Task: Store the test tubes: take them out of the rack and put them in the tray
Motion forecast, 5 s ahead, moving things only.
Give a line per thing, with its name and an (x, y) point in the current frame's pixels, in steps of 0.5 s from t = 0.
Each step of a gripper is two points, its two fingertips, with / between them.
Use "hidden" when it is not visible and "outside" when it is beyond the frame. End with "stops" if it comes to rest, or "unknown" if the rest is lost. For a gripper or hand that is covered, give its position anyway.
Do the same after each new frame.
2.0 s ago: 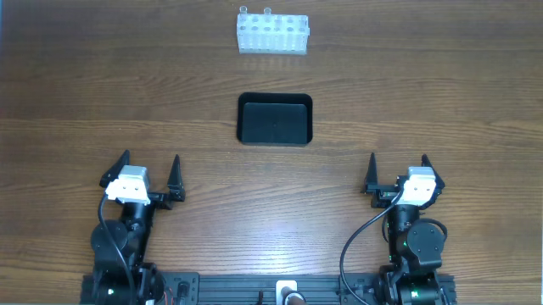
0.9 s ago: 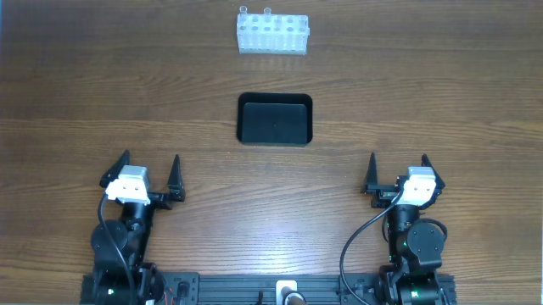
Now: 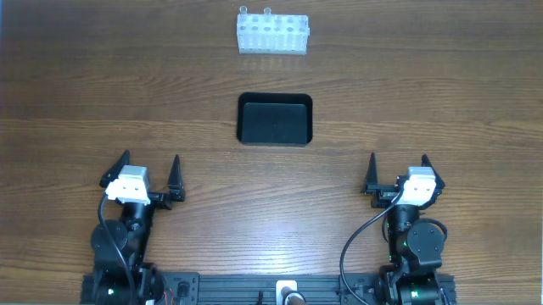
left gripper: (127, 150)/(177, 154) (126, 148)/(176, 153) (132, 80)/(186, 90) (176, 31)/(226, 36) (206, 2)/(252, 4) (213, 2)/(255, 4) (218, 4)/(255, 6) (224, 7)/(254, 8) (232, 10)/(250, 11) (236, 12)/(249, 13) (239, 14)/(248, 15)

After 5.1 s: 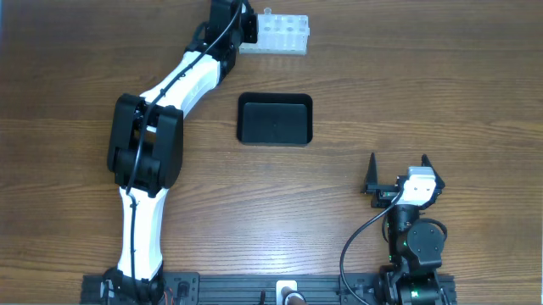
clear test tube: hidden hidden hidden hidden (251, 84) (251, 94) (250, 111) (249, 119) stops
left gripper: (240, 14)/(248, 15) (240, 14)/(248, 15) (241, 14)/(248, 15) outside (247, 75)/(255, 75) (247, 85)/(255, 86) (246, 102)/(254, 103) (245, 109)/(254, 110) (244, 105)/(258, 107) (249, 65)/(266, 67) (252, 0)/(271, 1)

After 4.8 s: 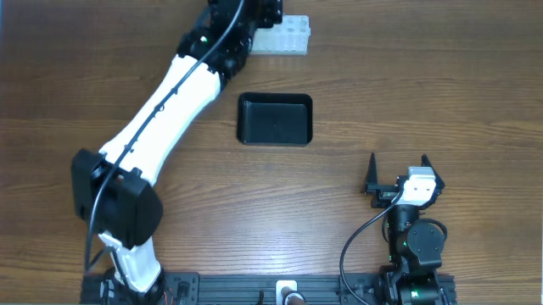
left gripper: (255, 0)/(273, 2) (248, 0)/(267, 1) (253, 7)/(273, 9) (254, 7)/(275, 9) (254, 7)/(274, 9) (255, 6)/(274, 8) (256, 8)/(273, 10) (257, 10)/(271, 13) (262, 14)/(271, 15) stops

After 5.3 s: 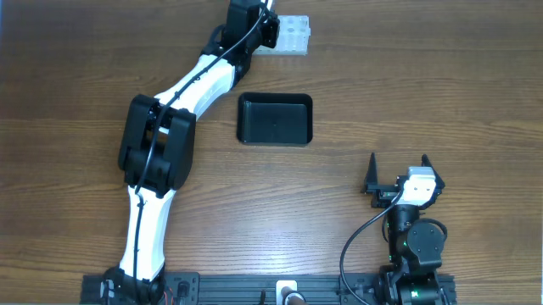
clear test tube: hidden hidden hidden (260, 95) (261, 111) (259, 118) stops
left gripper: (266, 15)/(272, 17) (264, 6)/(271, 8) outside (256, 85)/(264, 86) (258, 101)/(265, 102) (256, 107)/(264, 108) (253, 109)/(264, 110) (250, 102)/(266, 103) (144, 0)/(216, 0) (113, 79)/(173, 83) (117, 131)/(172, 136)

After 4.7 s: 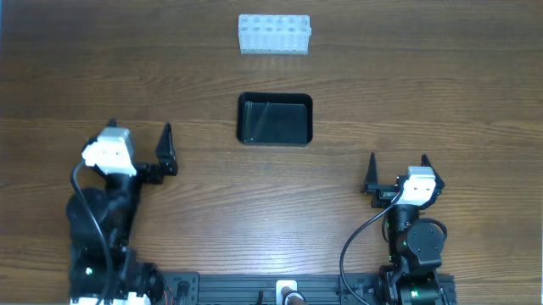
left gripper: (113, 119)/(168, 122) (120, 139)/(174, 145) (125, 144)/(177, 150) (130, 148)/(180, 155) stops
right gripper: (372, 152)/(424, 154) (372, 152)/(424, 154) (372, 152)/(424, 154) (372, 152)/(424, 154) (372, 152)/(424, 154) (372, 152)/(424, 154) (372, 136)/(425, 135) (316, 66)/(367, 53) (254, 45)/(300, 36) (249, 23)/(294, 19) (253, 20)/(294, 18)

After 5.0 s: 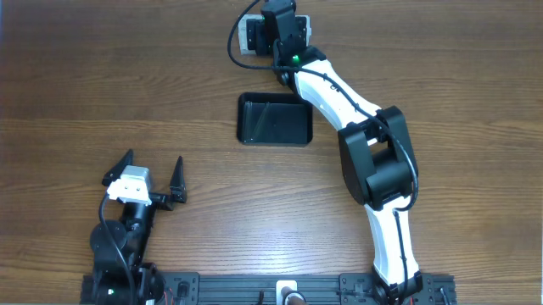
clear test tube: hidden hidden hidden hidden hidden hidden hidden hidden (290, 100) (287, 110) (283, 119)
right gripper: (253, 20)/(294, 18) (260, 19)/(293, 17) (269, 19)/(288, 18) (273, 21)/(285, 20) (275, 22)/(283, 21) (276, 21)/(283, 20) outside outside (286, 90)/(294, 90) (283, 99)/(291, 99) (280, 108)/(288, 108)

